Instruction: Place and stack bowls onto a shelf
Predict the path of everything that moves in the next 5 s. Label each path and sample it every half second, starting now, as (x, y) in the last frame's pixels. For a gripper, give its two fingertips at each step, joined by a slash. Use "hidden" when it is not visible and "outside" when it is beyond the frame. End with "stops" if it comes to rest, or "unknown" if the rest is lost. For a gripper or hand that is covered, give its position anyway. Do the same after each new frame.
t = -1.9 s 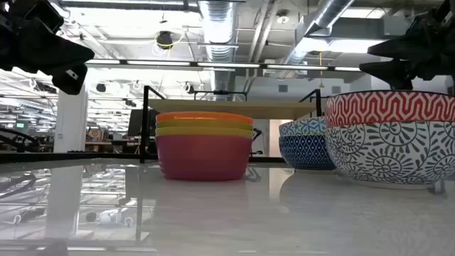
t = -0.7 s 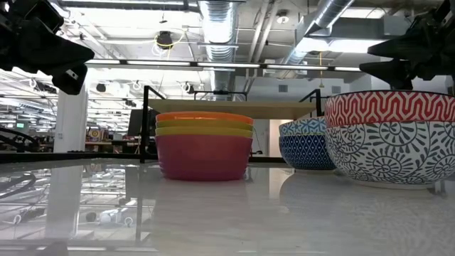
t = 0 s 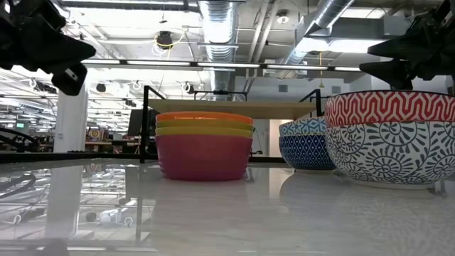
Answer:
robot's left gripper: (96, 53)/(96, 53) (104, 55)/(104, 55) (107, 16)/(107, 16) outside outside outside outside outside outside stops
robot's right gripper: (366, 56)/(359, 71) (366, 56)/(359, 71) (366, 41)/(359, 62) (366, 17)/(359, 40) outside outside/(373, 12) (381, 54)/(397, 61) (358, 77)/(375, 82) (346, 102)/(363, 104) (338, 125)/(355, 125) (346, 138)/(353, 137)

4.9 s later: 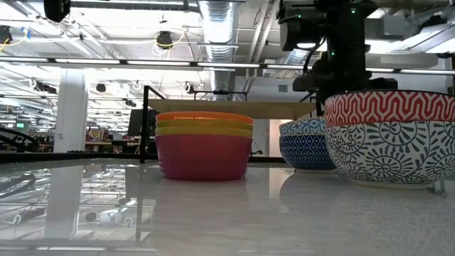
light blue patterned bowl: (316, 139) (318, 140) (316, 106) (302, 62) (286, 60) (282, 75) (281, 88) (281, 91) stops
robot's right gripper: (343, 138)/(356, 137) (345, 134)/(347, 134) (336, 112)/(338, 112) (316, 68)/(318, 68) (298, 68)/(299, 69) (293, 92)/(295, 92) (294, 98)/(296, 98) (295, 100)/(297, 101) (294, 100)/(300, 102) (287, 86)/(294, 89) (270, 41)/(276, 47)

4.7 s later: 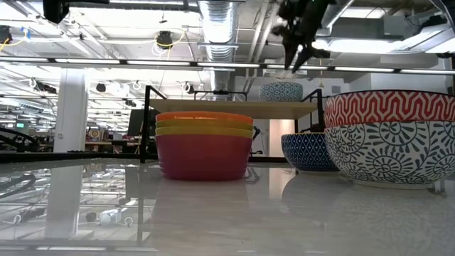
orange plastic bowl: (204, 134) (204, 134) (204, 134) (204, 134) (204, 134) (204, 134) (204, 133) (204, 133) (215, 134) (185, 77) (191, 66)
green plastic bowl: (204, 142) (204, 142) (204, 142) (204, 142) (204, 142) (204, 141) (204, 141) (204, 141) (215, 141) (180, 137) (176, 139)
yellow plastic bowl: (204, 149) (204, 149) (204, 149) (204, 149) (204, 149) (204, 149) (204, 149) (204, 149) (215, 149) (180, 146) (176, 147)
pink plastic bowl: (204, 157) (204, 157) (204, 157) (204, 157) (204, 157) (204, 157) (204, 157) (204, 157) (215, 156) (180, 155) (176, 156)
robot's right gripper: (284, 69)/(291, 72) (255, 23)/(260, 30) (223, 59)/(227, 65) (208, 122)/(212, 124) (208, 124)/(211, 125) (210, 128)/(212, 130) (211, 128)/(213, 130) (215, 130)/(215, 130) (226, 116)/(226, 116) (205, 86)/(205, 86) (209, 68)/(209, 68)

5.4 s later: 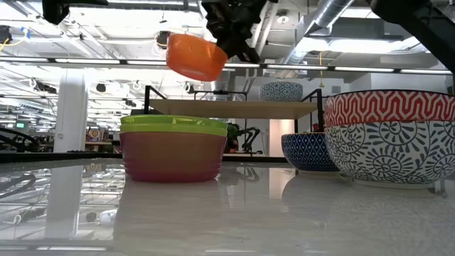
orange plastic bowl: (196, 58) (191, 60) (207, 78) (210, 83) (213, 89) (215, 95) (217, 95) stops
robot's right gripper: (214, 65)/(214, 65) (210, 67)/(210, 67) (225, 80)/(225, 80) (229, 85)/(229, 85) (229, 85)/(230, 86) (227, 84)/(230, 86) (224, 48)/(229, 54) (195, 24)/(198, 33) (188, 83)/(188, 89) (183, 121)/(182, 124) (181, 123)/(181, 125)

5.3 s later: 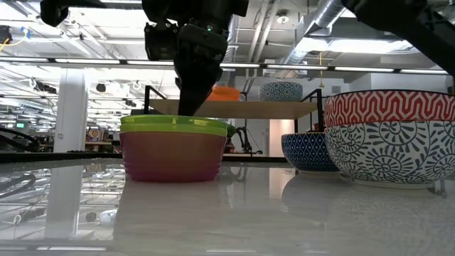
green plastic bowl: (173, 140) (176, 140) (176, 140) (178, 140) (187, 140) (200, 142) (189, 128) (190, 137) (191, 142) stops
yellow plastic bowl: (173, 149) (176, 149) (176, 149) (178, 149) (187, 148) (200, 149) (189, 136) (189, 145) (191, 149) stops
pink plastic bowl: (173, 156) (175, 156) (176, 156) (178, 156) (187, 156) (200, 157) (189, 147) (189, 153) stops
robot's right gripper: (181, 123)/(181, 125) (190, 141)/(189, 142) (190, 138)/(190, 139) (190, 131)/(190, 132) (189, 131)/(189, 131) (205, 128)/(205, 128) (200, 101)/(200, 101) (184, 73)/(184, 73) (187, 94)/(189, 99) (193, 122)/(193, 124) (189, 134)/(190, 135)

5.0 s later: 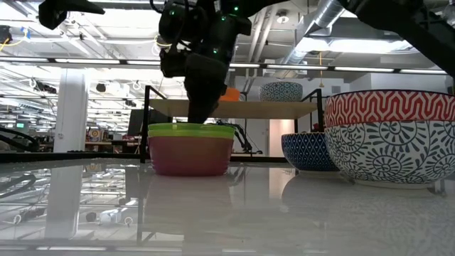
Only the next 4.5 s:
green plastic bowl: (191, 142) (191, 142) (186, 124) (178, 98) (181, 97) (193, 58) (212, 42) (214, 66) (223, 78) (221, 86)
yellow plastic bowl: (191, 149) (191, 149) (185, 131) (177, 105) (136, 146) (127, 146) stops
pink plastic bowl: (191, 156) (191, 156) (184, 138) (176, 113) (135, 153) (126, 153) stops
robot's right gripper: (189, 134)/(190, 135) (193, 137)/(193, 137) (198, 125)/(198, 125) (187, 105)/(187, 105) (190, 106)/(190, 106) (204, 73)/(204, 73) (228, 40)/(228, 40) (229, 71)/(229, 71) (238, 80)/(238, 80) (233, 86)/(234, 87)

